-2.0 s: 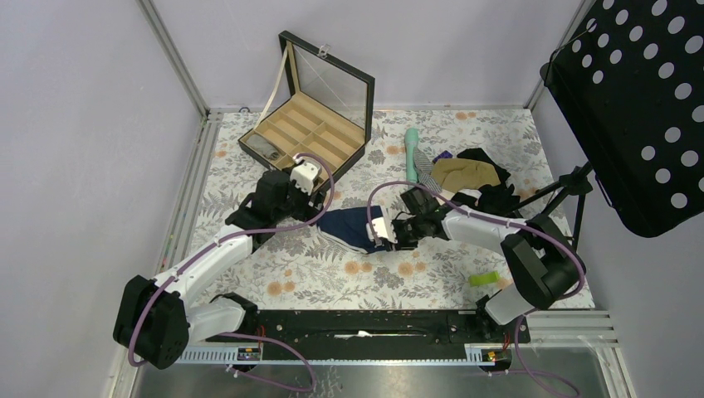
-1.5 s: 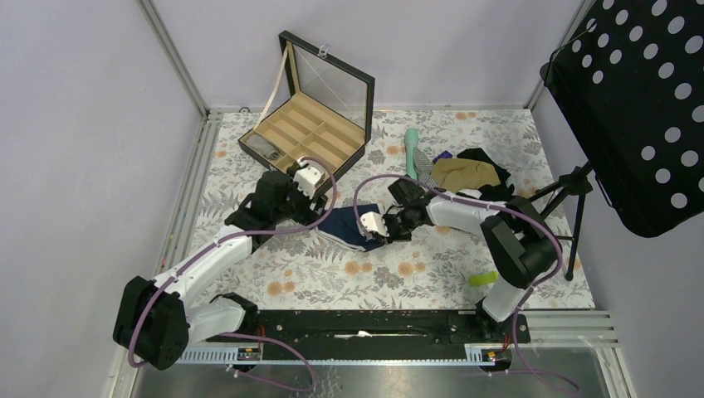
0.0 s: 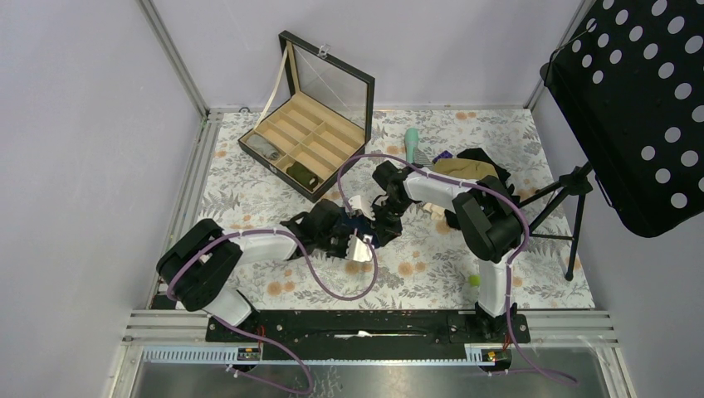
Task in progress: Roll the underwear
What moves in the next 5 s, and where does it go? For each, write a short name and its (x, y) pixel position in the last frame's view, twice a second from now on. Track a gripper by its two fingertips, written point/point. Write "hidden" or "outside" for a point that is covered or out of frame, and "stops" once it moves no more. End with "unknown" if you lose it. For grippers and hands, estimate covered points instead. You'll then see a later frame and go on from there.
robot's left gripper: (358, 245)/(357, 251) (353, 240)/(353, 241) (354, 242)/(354, 242) (360, 229)/(360, 230) (361, 219)/(361, 219) (360, 210)/(361, 213) (360, 190)/(363, 199) (342, 197)/(349, 204) (337, 214)/(343, 221) (334, 206)/(347, 222) (317, 196)/(336, 206)
robot's right gripper: (381, 245)/(381, 245) (381, 250)/(381, 250) (382, 253)/(382, 253) (389, 241)/(389, 241) (389, 228)/(389, 228) (386, 224)/(387, 224) (389, 214)/(394, 211) (388, 227)/(390, 225) (383, 248)/(393, 249) (411, 225)/(424, 199) (385, 260)/(382, 247)

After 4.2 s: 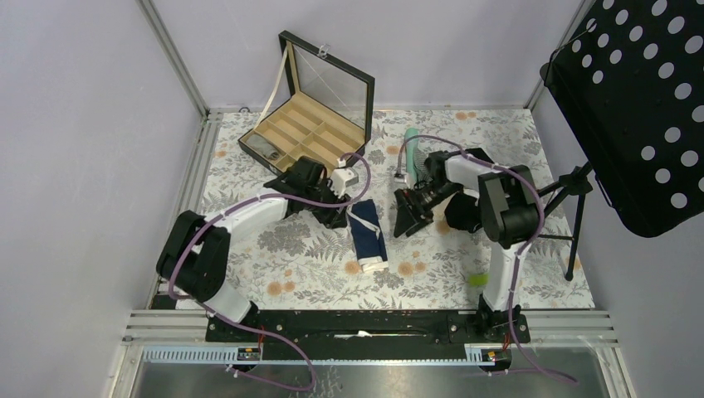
robot's left gripper: (341, 218)/(347, 225) (329, 195)/(344, 211) (315, 194)/(333, 204) (302, 190)/(321, 200) (305, 193)/(322, 207) (308, 199)/(322, 215) (306, 204)/(316, 226) (337, 232)/(340, 255) (357, 241)/(358, 263) (363, 250)/(363, 258) (365, 256)/(365, 257)
robot's right gripper: (395, 237)/(406, 236) (400, 233)/(403, 217) (381, 272)/(376, 260) (381, 275)/(374, 261) (384, 274)/(377, 259) (384, 273)/(378, 260) (370, 257)/(369, 255) (368, 255)/(368, 254) (365, 255)/(366, 254) (365, 255)/(365, 255) (369, 235)/(370, 231)

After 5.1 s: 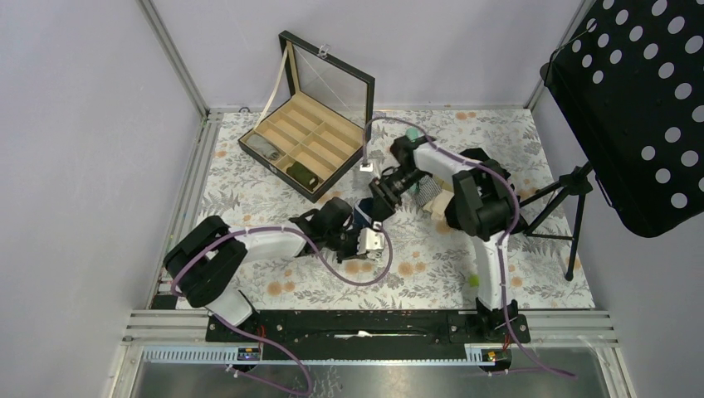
robot's left gripper: (367, 256)/(366, 257) (369, 258)/(370, 258) (371, 249)/(372, 249) (371, 248)/(372, 248) (369, 246)/(369, 246) (322, 190)/(329, 194) (331, 205)/(334, 219) (359, 238)/(357, 249) (363, 237)/(362, 247) (362, 244)/(362, 245) (365, 249)/(365, 250)
robot's right gripper: (372, 226)/(374, 221) (406, 206)/(412, 197) (391, 248)/(393, 230) (378, 258)/(375, 241) (371, 245)/(371, 245) (364, 247)/(364, 247) (365, 245)/(365, 245) (365, 244)/(365, 244) (364, 244)/(364, 244) (365, 242)/(366, 243) (381, 220)/(382, 217)

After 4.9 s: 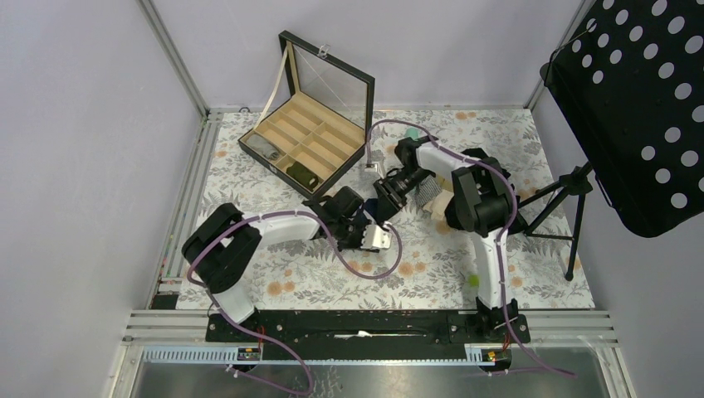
navy underwear with white trim: (373, 225) (377, 231) (379, 233) (379, 234) (378, 233) (378, 232) (383, 230) (387, 232) stops
robot's left gripper: (364, 248)/(364, 249) (373, 253)/(373, 254) (379, 255)/(379, 255) (381, 256)/(382, 256) (381, 256)/(382, 256) (340, 204)/(346, 208) (339, 188)/(345, 202) (378, 235)/(378, 247) (382, 242)/(381, 249) (385, 240)/(384, 250) (387, 247)/(386, 250)
robot's right gripper: (378, 224)/(379, 222) (424, 170)/(428, 166) (413, 247)/(417, 236) (389, 260)/(388, 245) (384, 254)/(383, 252) (382, 251)/(382, 251) (386, 244)/(386, 244) (389, 247)/(389, 247) stops

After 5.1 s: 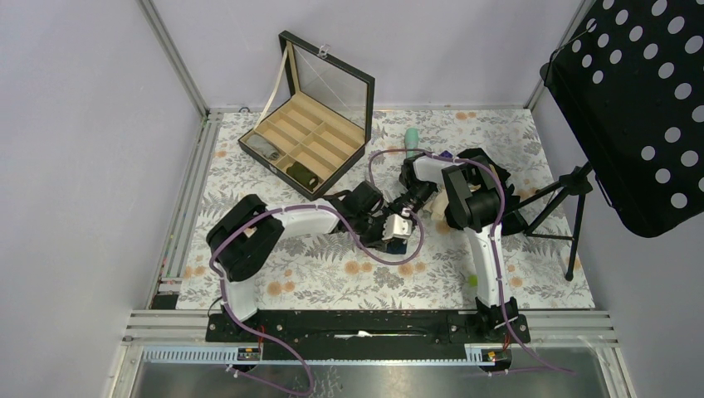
navy underwear with white trim: (392, 235) (382, 236) (369, 239) (372, 231) (372, 231) (370, 231) (369, 233) (369, 238) (380, 243) stops
robot's left gripper: (387, 248)/(387, 249) (378, 251)/(378, 252) (365, 255)/(365, 256) (370, 247)/(370, 247) (370, 248)/(370, 248) (370, 248)/(370, 248) (363, 215)/(367, 218) (314, 139)/(326, 146) (352, 173)/(358, 194) (375, 240)/(373, 255) (381, 250)/(380, 259)
robot's right gripper: (393, 249)/(393, 249) (394, 218)/(397, 215) (387, 213)/(388, 211) (423, 189)/(428, 182) (389, 255)/(388, 239) (376, 256)/(373, 243) (374, 249)/(374, 249) (374, 251)/(374, 251) (384, 254)/(384, 253) stops

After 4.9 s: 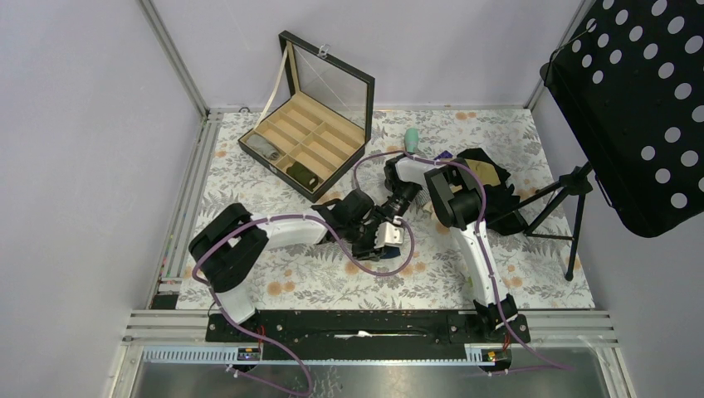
robot's left gripper: (381, 249)/(380, 260) (382, 253)/(382, 254) (378, 250)/(378, 251) (378, 248)/(378, 249) (380, 249)/(380, 249) (379, 249)/(379, 249) (348, 206)/(351, 211) (333, 197)/(340, 210) (372, 236)/(371, 250) (378, 241)/(378, 242) (374, 245)/(374, 246)
robot's right gripper: (385, 252)/(385, 252) (385, 248)/(388, 249) (410, 172)/(418, 161) (424, 237)/(429, 227) (392, 265)/(390, 248) (387, 250)/(386, 248) (384, 244)/(384, 244) (384, 241)/(384, 241) (384, 241)/(384, 241) (384, 242)/(387, 240) (397, 237)/(401, 232)

